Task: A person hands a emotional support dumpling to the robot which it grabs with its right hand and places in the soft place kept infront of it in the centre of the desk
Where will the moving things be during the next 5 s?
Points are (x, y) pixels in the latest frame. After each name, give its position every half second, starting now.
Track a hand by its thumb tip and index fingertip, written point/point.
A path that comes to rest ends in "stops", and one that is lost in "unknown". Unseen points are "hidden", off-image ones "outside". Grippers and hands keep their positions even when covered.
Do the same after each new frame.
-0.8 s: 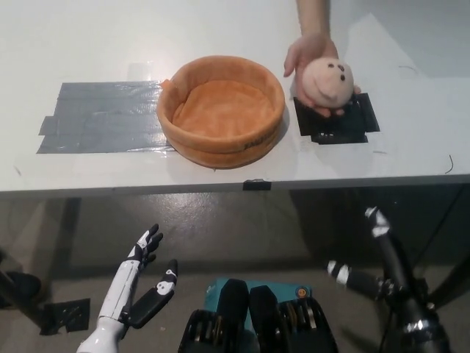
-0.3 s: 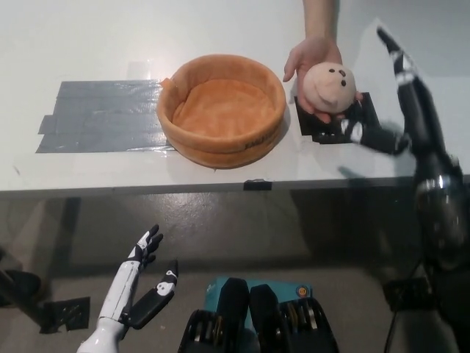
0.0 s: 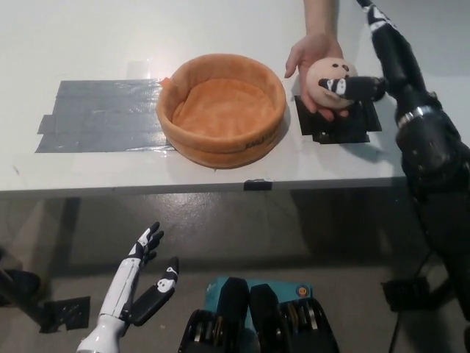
pale pink plush dumpling: (332, 83) (334, 73) (336, 71) (336, 67) (336, 44) (270, 7) (225, 46) (230, 80) (242, 90) (242, 91) (236, 91)
left robot hand: (175, 257)/(157, 223) (174, 253)/(158, 216) (175, 247)/(159, 210) (176, 243)/(159, 208) (176, 241)/(159, 206) (177, 240)/(158, 206) (178, 236)/(159, 201) (177, 234)/(161, 197) (179, 233)/(162, 196) (181, 219)/(164, 183) (181, 207)/(162, 170)
right robot hand: (319, 82)/(356, 0) (308, 97)/(332, 20) (314, 106)/(333, 34) (314, 83)/(341, 31) (315, 49)/(342, 7) (246, 8)/(274, 0) (206, 56)/(221, 23) (193, 91)/(201, 22) (198, 74)/(218, 6) (228, 87)/(278, 0) (329, 202)/(372, 121)
human hand: (286, 76)/(314, 112) (290, 68)/(316, 109) (295, 65)/(315, 113) (291, 58)/(310, 106) (285, 49)/(303, 96) outside outside outside outside outside outside

